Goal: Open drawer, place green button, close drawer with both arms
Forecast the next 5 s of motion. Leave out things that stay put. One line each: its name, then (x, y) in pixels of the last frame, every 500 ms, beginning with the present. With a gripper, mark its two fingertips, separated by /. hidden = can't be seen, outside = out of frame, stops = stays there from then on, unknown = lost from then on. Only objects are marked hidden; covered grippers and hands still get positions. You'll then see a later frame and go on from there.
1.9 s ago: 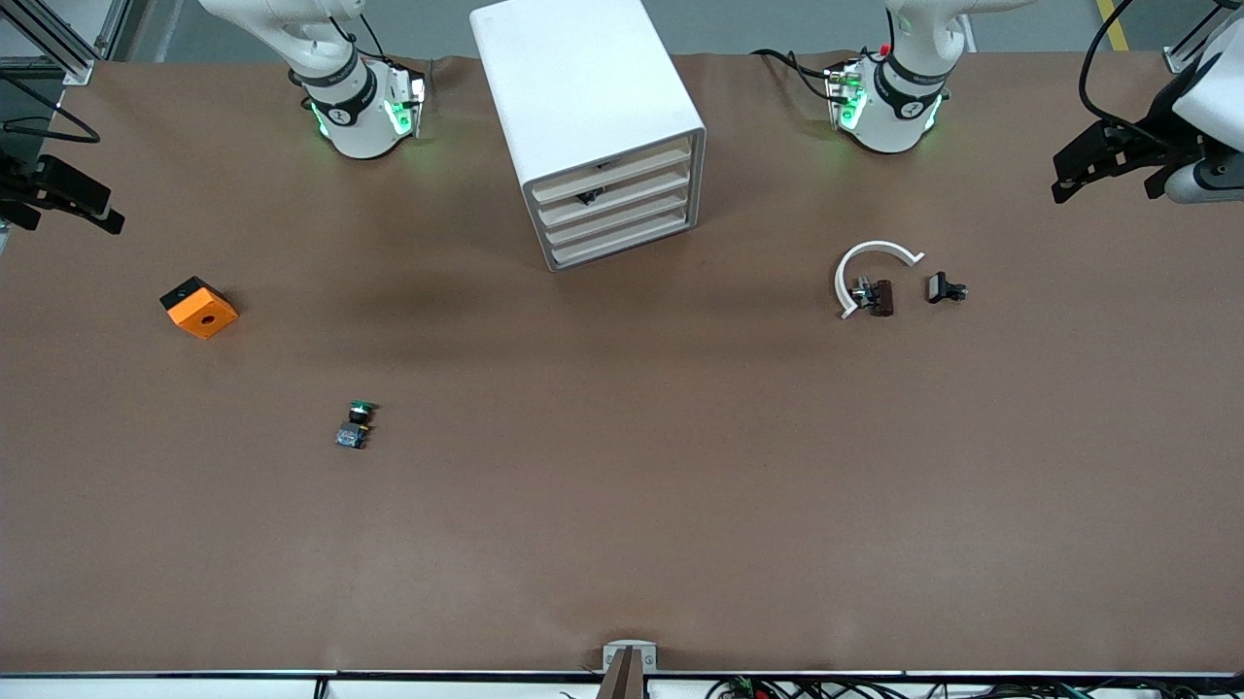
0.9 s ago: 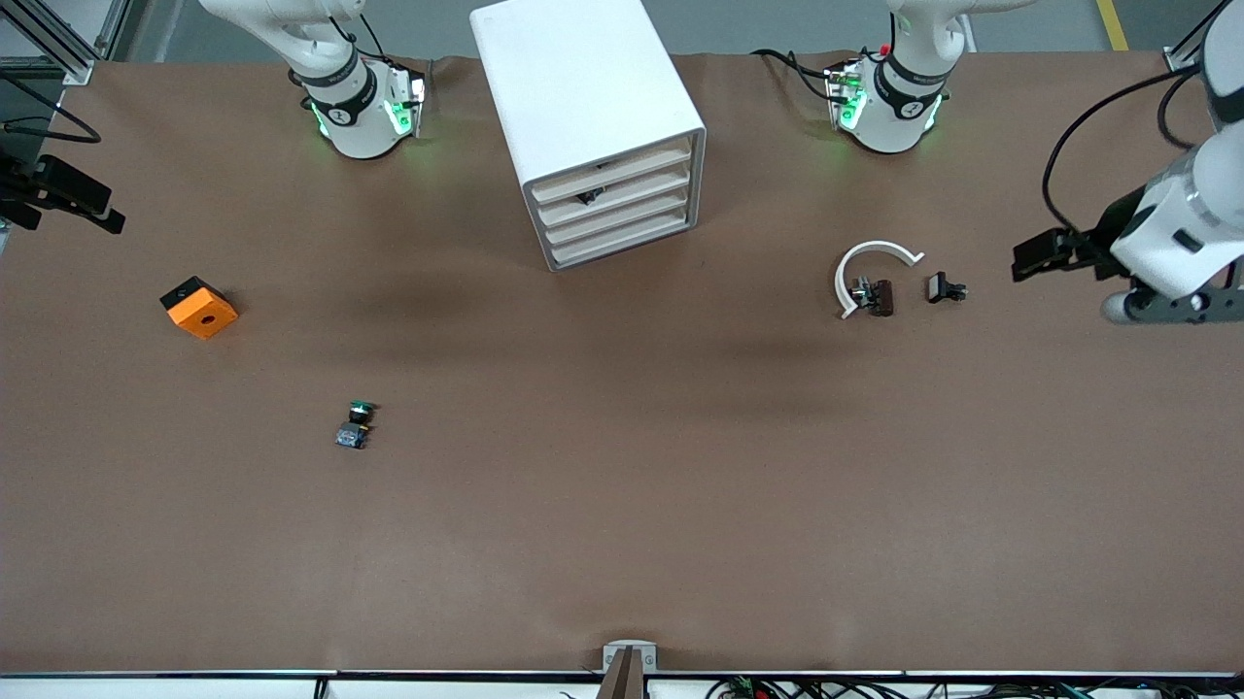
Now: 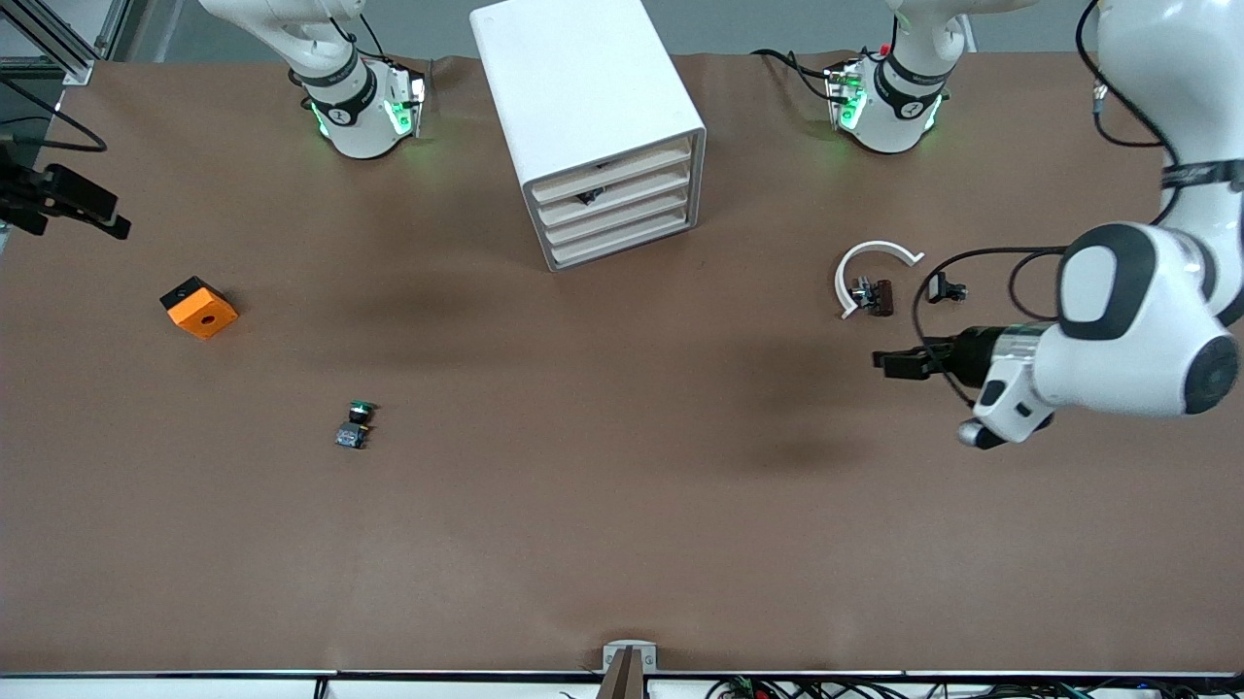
green push button: (356, 425) (356, 425) (356, 425) (356, 425) (356, 425) (356, 425) (356, 425) (360, 425) (366, 422) (389, 411) (418, 397)
white drawer: (597, 169) (597, 169) (597, 169) (597, 169) (597, 169) (597, 169) (597, 169) (597, 169) (597, 171) (603, 185) (609, 199)
robot's left gripper: (875, 360)/(923, 345) (748, 377)/(788, 342) (697, 374)/(720, 326) (674, 343)/(672, 294) (641, 286)/(638, 244) (627, 253)/(623, 221) (624, 241)/(621, 214) (618, 226)/(616, 207) (614, 213)/(614, 207) (620, 221)/(620, 218) (628, 249)/(628, 245)
robot's right gripper: (47, 228)/(125, 232) (109, 281)/(179, 284) (164, 360)/(228, 368) (253, 403)/(307, 413) (297, 422)/(347, 434) (313, 430)/(360, 443) (321, 431)/(361, 443) (341, 434)/(361, 441) (344, 434)/(364, 441) (341, 435)/(361, 443) (402, 404)/(421, 416)

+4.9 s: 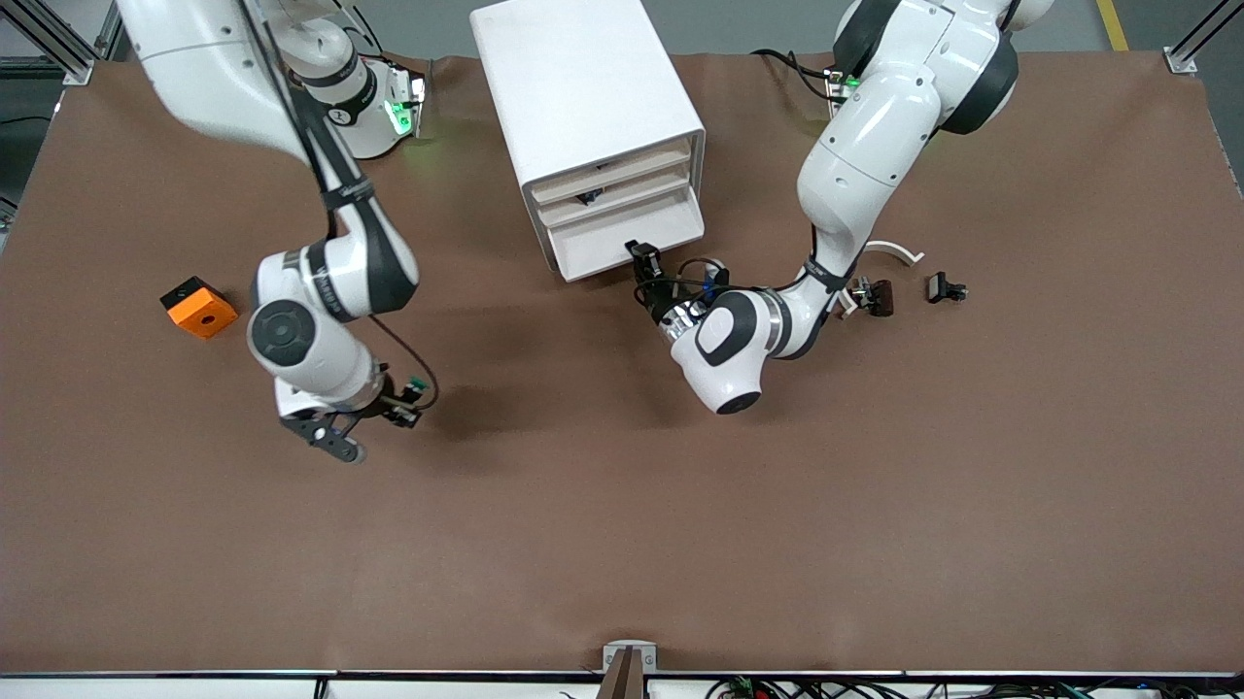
green push button: (408, 402) (490, 363) (564, 326) (592, 299) (606, 281) (614, 266) stops
robot's left gripper: (628, 246)/(627, 243) (627, 269)/(627, 263) (638, 325)/(634, 291) (681, 382)/(677, 338) (735, 409)/(735, 354) (779, 416)/(794, 355) (785, 402)/(821, 351) (782, 395)/(827, 349) (782, 394)/(827, 349) (781, 397)/(832, 361) (766, 397)/(822, 370)
robot's right gripper: (390, 409)/(410, 420) (489, 367)/(508, 380) (540, 332)/(562, 342) (566, 303)/(587, 314) (589, 278)/(609, 290) (591, 274)/(610, 285) (593, 269)/(612, 280) (592, 268)/(611, 279) (594, 270)/(613, 281) (597, 271)/(615, 282) (587, 265)/(624, 287)

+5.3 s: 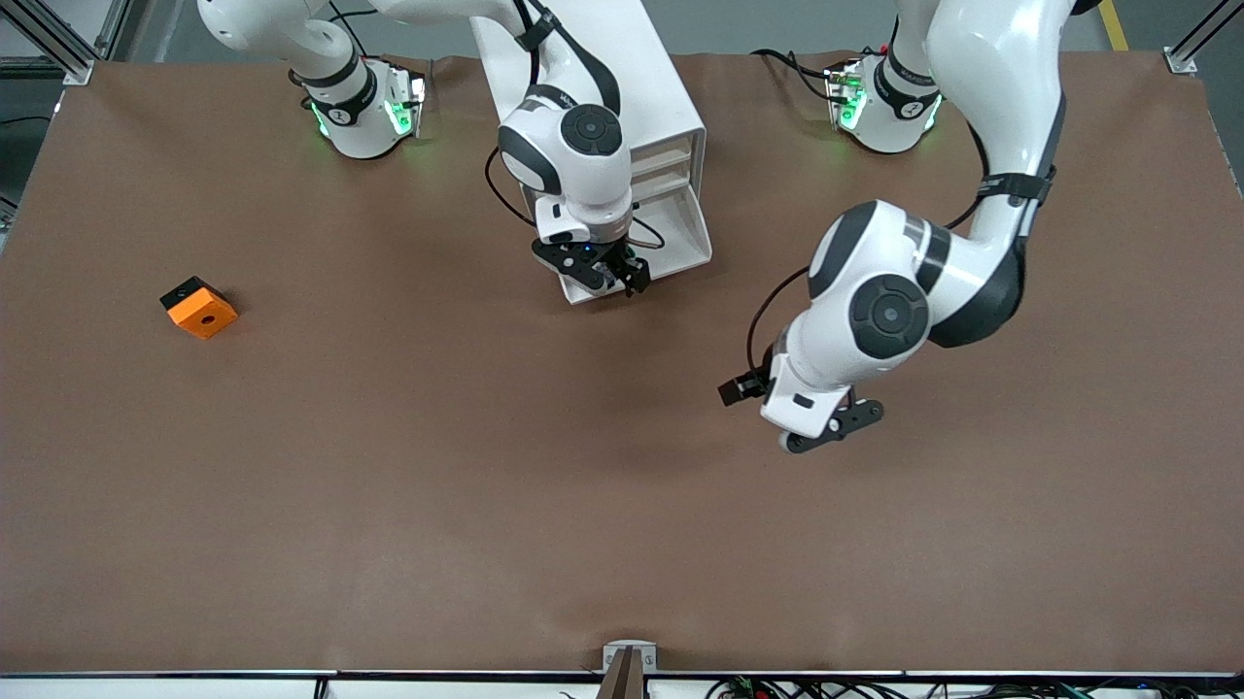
green push button: (614, 264) (614, 264) (614, 264) (612, 260) (610, 255) (601, 239) (590, 220) stops
white drawer: (616, 219) (616, 219) (616, 219) (614, 215) (612, 209) (605, 192) (598, 171) stops
robot's left gripper: (732, 394)/(787, 372) (701, 364)/(754, 347) (664, 350)/(715, 336) (628, 322)/(676, 309) (614, 299)/(662, 288) (604, 267)/(652, 257) (594, 239)/(641, 227) (593, 237)/(639, 224) (629, 312)/(676, 291) (709, 382)/(758, 353) (813, 414)/(870, 385)
robot's right gripper: (587, 266)/(629, 292) (568, 289)/(614, 314) (464, 348)/(520, 367) (334, 379)/(397, 389) (191, 378)/(260, 380) (68, 353)/(145, 362) (69, 316)/(148, 324) (28, 254)/(111, 264) (24, 252)/(108, 258) (26, 236)/(107, 241) (25, 230)/(106, 234)

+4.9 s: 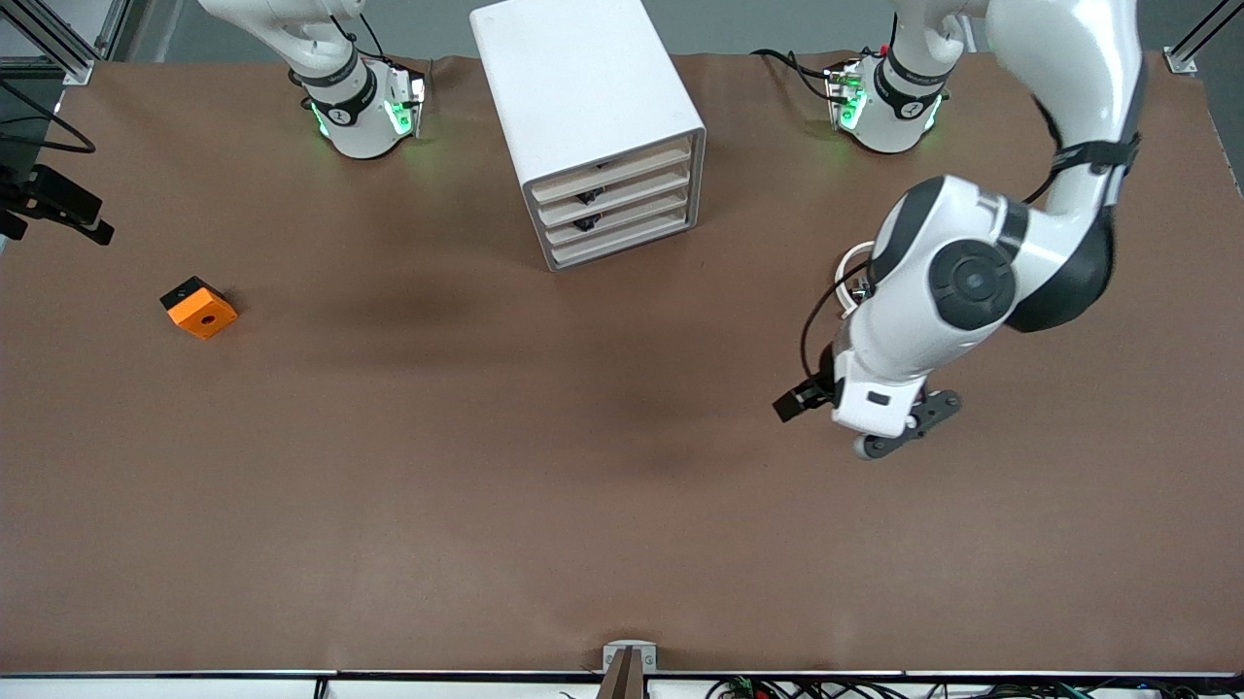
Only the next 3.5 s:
robot's left gripper: (785, 411)/(839, 380) (914, 401)/(980, 383) (1000, 360)/(1074, 346) (1066, 304)/(1149, 293) (1075, 249)/(1160, 239) (1067, 227)/(1151, 217) (1050, 220)/(1135, 212) (1058, 212)/(1144, 207)

